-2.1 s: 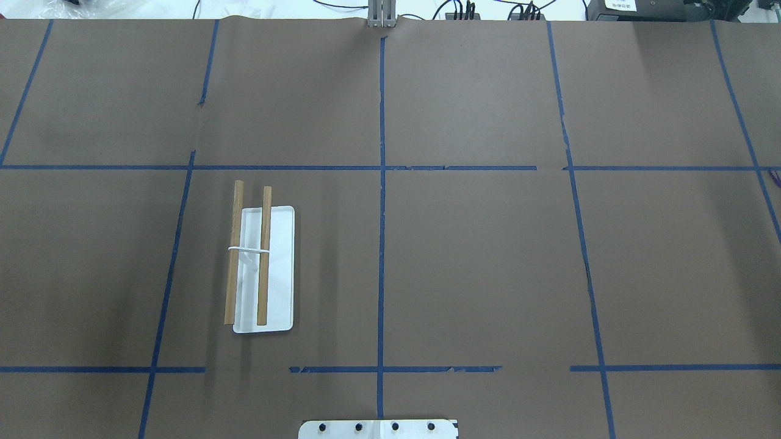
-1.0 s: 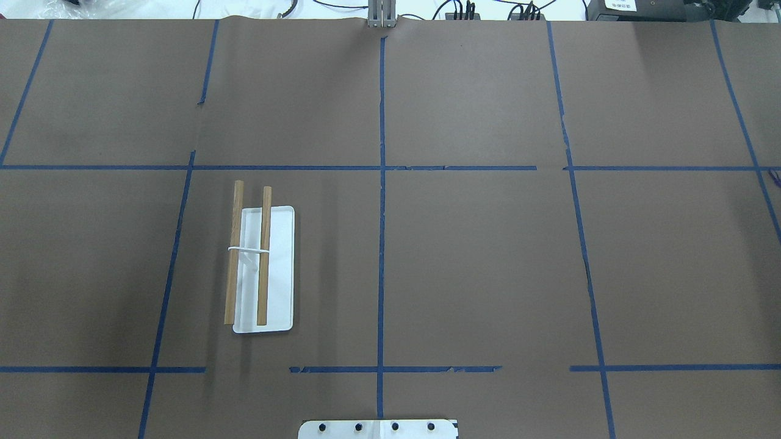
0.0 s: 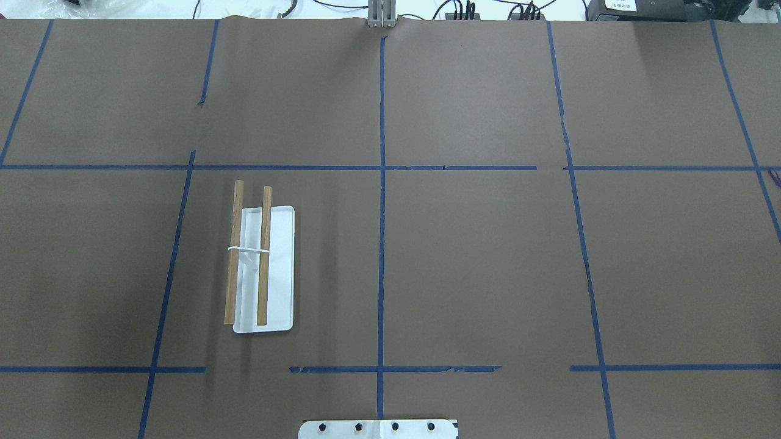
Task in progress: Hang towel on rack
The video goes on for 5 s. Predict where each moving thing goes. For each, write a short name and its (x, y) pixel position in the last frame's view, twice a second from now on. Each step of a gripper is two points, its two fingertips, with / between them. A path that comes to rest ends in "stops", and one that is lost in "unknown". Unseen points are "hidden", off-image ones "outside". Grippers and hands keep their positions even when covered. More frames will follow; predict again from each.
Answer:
purple towel: (776, 179) (776, 179) (776, 179) (777, 180) (775, 172) (773, 164) (734, 145) (660, 116) (586, 87) (510, 96) (433, 115)
robot's left gripper: outside outside outside outside outside outside outside outside outside (39, 55)/(76, 48) (163, 97)/(192, 72)
robot's right gripper: outside outside outside outside outside outside outside (750, 36)/(752, 35) (619, 39)/(622, 39) (484, 69)/(487, 69) (432, 87)/(434, 87)

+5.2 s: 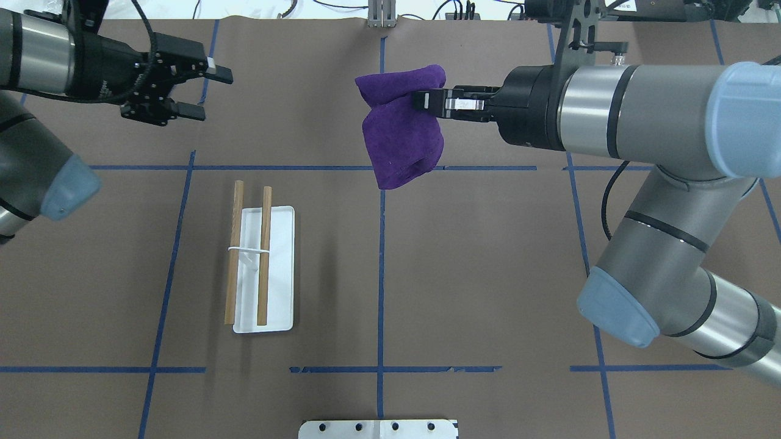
purple towel: (402, 123) (387, 131) (372, 139) (360, 146) (355, 150) (356, 156) (359, 173) (358, 161) (354, 138) (355, 130) (372, 176)
robot's left gripper: (205, 112)/(231, 79) (295, 123)/(317, 74) (325, 143)/(348, 93) (332, 144)/(355, 95) (340, 138)/(357, 104) (350, 122)/(350, 121) (349, 120)/(349, 119) (348, 116)/(348, 115) (358, 102)/(359, 101) (372, 76)/(373, 75) (397, 105)/(398, 104)
robot's right gripper: (417, 94)/(420, 94) (389, 117)/(392, 117) (384, 113)/(387, 113) (370, 124)/(373, 124) (367, 124)/(370, 124) (367, 125)/(370, 125) (356, 137)/(388, 133) (447, 199)/(484, 185) (630, 151)/(656, 145) (747, 82)/(780, 90) outside

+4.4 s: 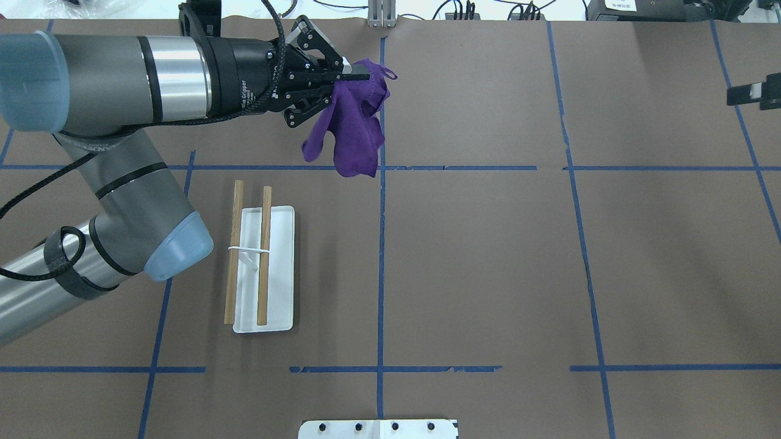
purple towel: (351, 119) (368, 165) (384, 211) (371, 236) (307, 243) (272, 246) (253, 243) (251, 242) (266, 246) stops
robot's left gripper: (367, 76)/(367, 75) (397, 98)/(397, 97) (390, 145)/(391, 144) (352, 179)/(354, 178) (284, 194)/(285, 194) (203, 200)/(204, 199) (161, 207)/(163, 206) (158, 215)/(159, 214) (139, 223)/(163, 215) (103, 225)/(156, 212) (66, 203)/(123, 200)
robot's right gripper: (728, 95)/(758, 99) outside outside outside outside outside outside outside outside stops

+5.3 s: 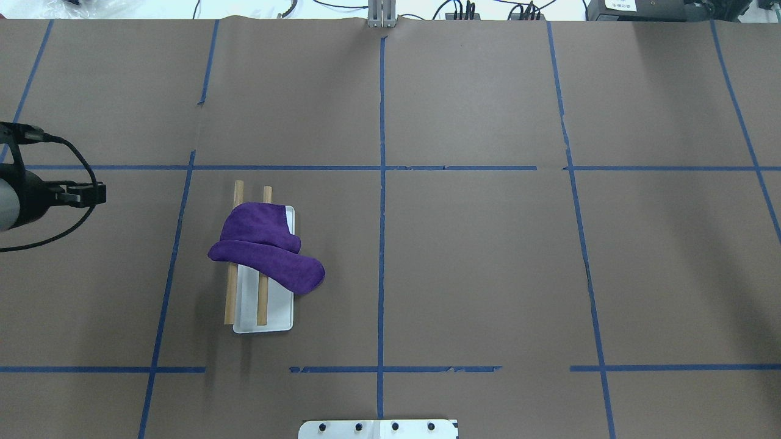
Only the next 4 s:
robot's left gripper: (33, 179)/(93, 185) outside/(51, 168) outside outside outside outside outside stops

